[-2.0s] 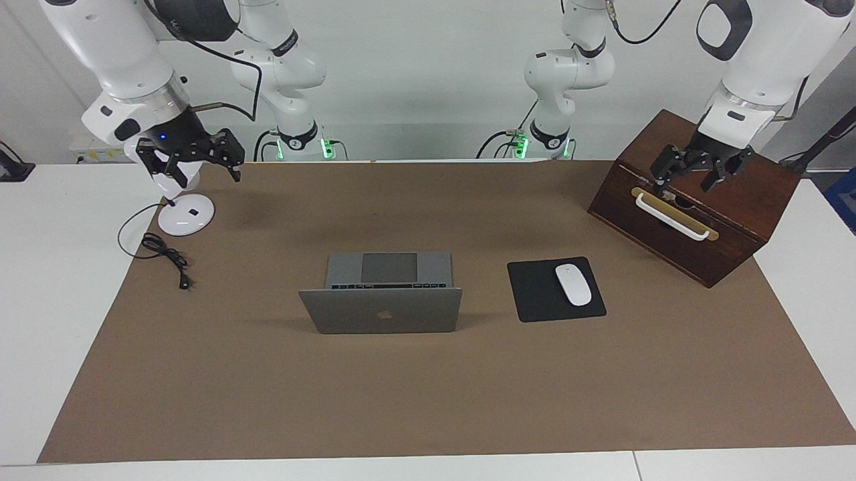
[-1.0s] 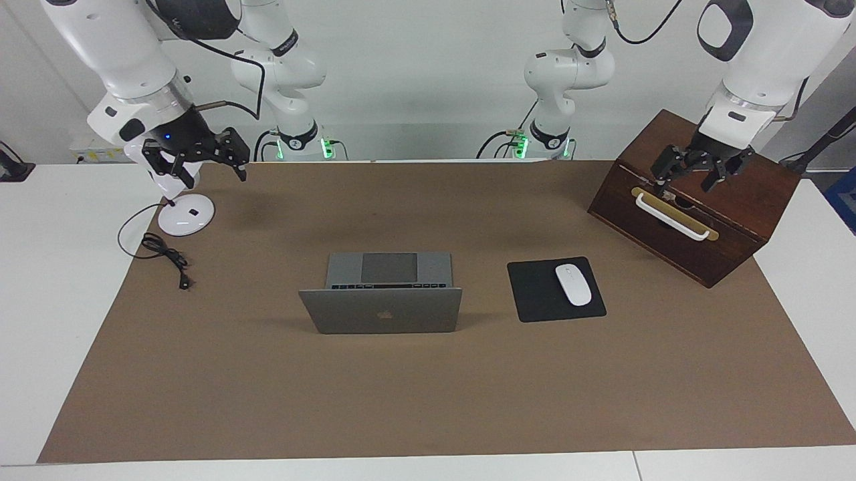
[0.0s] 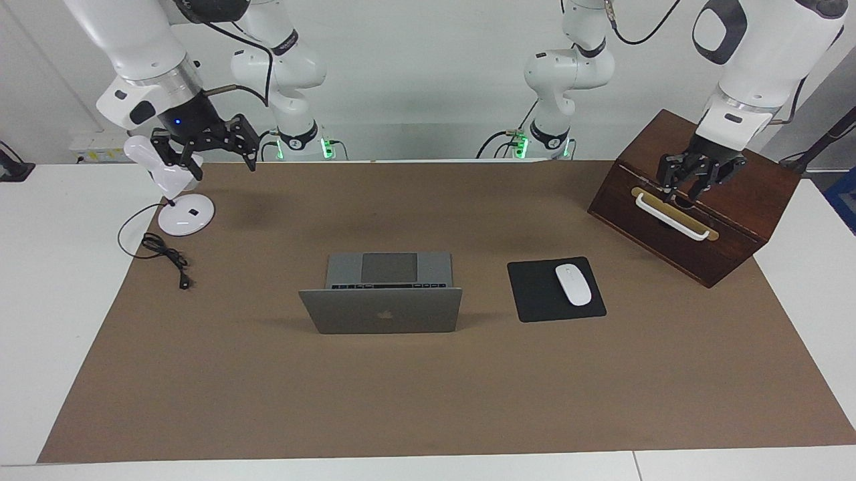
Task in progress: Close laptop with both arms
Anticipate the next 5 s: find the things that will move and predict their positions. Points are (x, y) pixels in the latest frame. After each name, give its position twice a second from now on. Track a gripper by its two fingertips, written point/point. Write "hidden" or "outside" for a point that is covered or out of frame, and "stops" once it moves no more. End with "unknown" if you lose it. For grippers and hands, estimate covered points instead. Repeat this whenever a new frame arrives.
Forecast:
robot's left gripper: (668, 199)/(690, 198) (676, 202)/(676, 202) (623, 220)/(623, 220) (557, 220)/(557, 220) (517, 220)/(517, 220) (486, 233)/(486, 234) (468, 241)/(468, 241) (461, 248)/(461, 248) (455, 260)/(456, 260) (451, 263)/(452, 263) (449, 265)/(449, 265)
robot's right gripper: (202, 177)/(251, 168) (205, 176)/(254, 168) (218, 176)/(267, 166) (227, 180)/(276, 168) (238, 211)/(285, 195) (265, 225)/(284, 218) (272, 239)/(272, 239) (289, 273)/(289, 273) (293, 297)/(294, 297) (317, 315)/(317, 315) (327, 324)/(328, 324)

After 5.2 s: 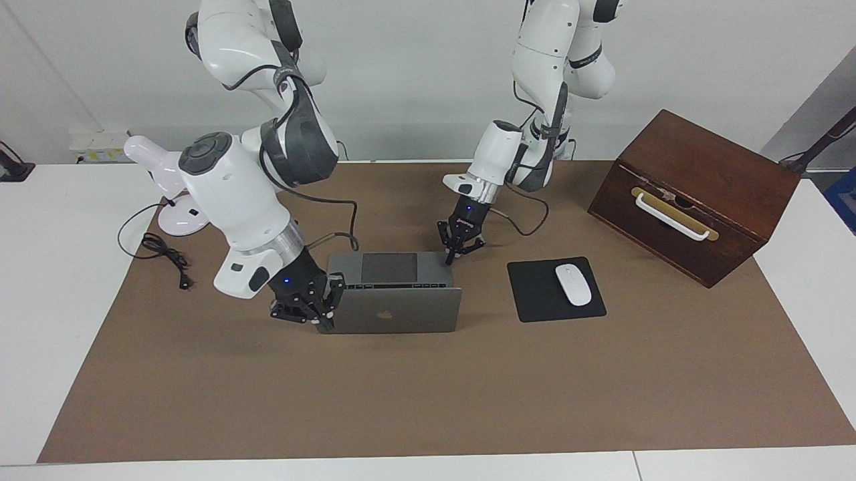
robot's right gripper: (329, 328)/(329, 328) (333, 330)/(333, 330) (340, 328)/(340, 327) (351, 316)/(351, 316) (352, 305)/(352, 305) (351, 296)/(351, 296) (350, 287)/(350, 287) (349, 284)/(350, 284) (349, 281)/(349, 281) stops

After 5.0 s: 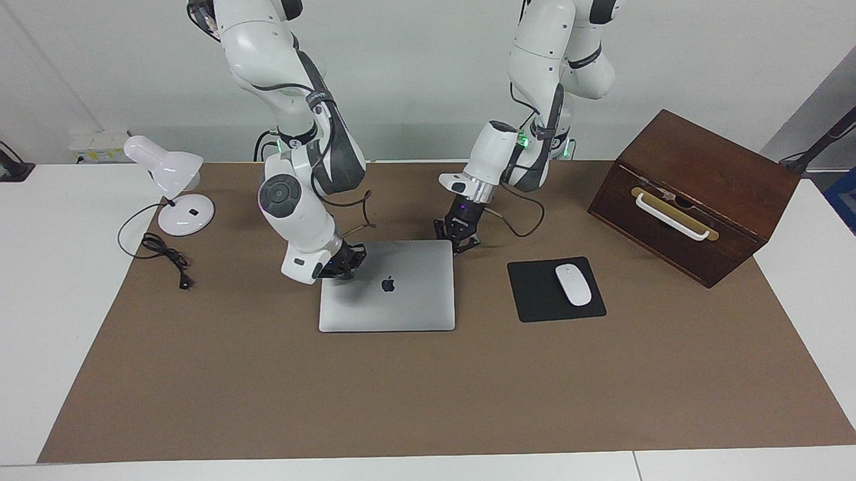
robot's left gripper: (444, 263)/(444, 264) (444, 263)/(444, 264) (444, 263)/(444, 264) (444, 263)/(444, 264) (444, 263)/(444, 264) (444, 263)/(444, 264) (449, 257)/(449, 257) (462, 233)/(462, 234) (491, 206)/(492, 206) (529, 195)/(545, 201) (578, 181)/(619, 189)
robot's right gripper: (350, 276)/(350, 276) (352, 275)/(352, 275) (353, 274)/(353, 274) (354, 269)/(354, 269) (348, 253)/(348, 253) (310, 229)/(328, 223) (270, 201)/(315, 189) (250, 192)/(294, 182) (246, 193)/(291, 183) (230, 200)/(275, 193) (222, 201)/(267, 195)

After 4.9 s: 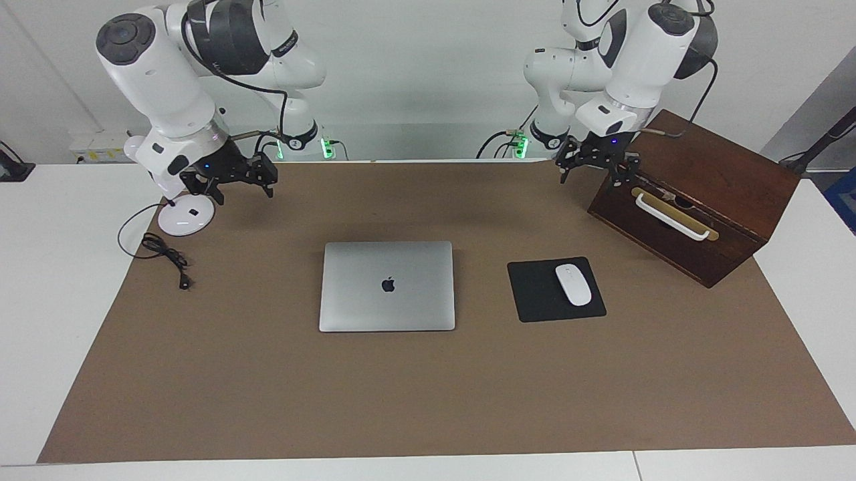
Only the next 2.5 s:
robot's left gripper: (567, 181)/(608, 190) (611, 183)/(651, 185) (637, 177)/(679, 176) (643, 194)/(684, 191) stops
robot's right gripper: (224, 201)/(269, 195) (213, 202)/(260, 196) (198, 196)/(246, 192) (190, 191)/(238, 188) (190, 188)/(238, 184) (187, 178)/(236, 174)

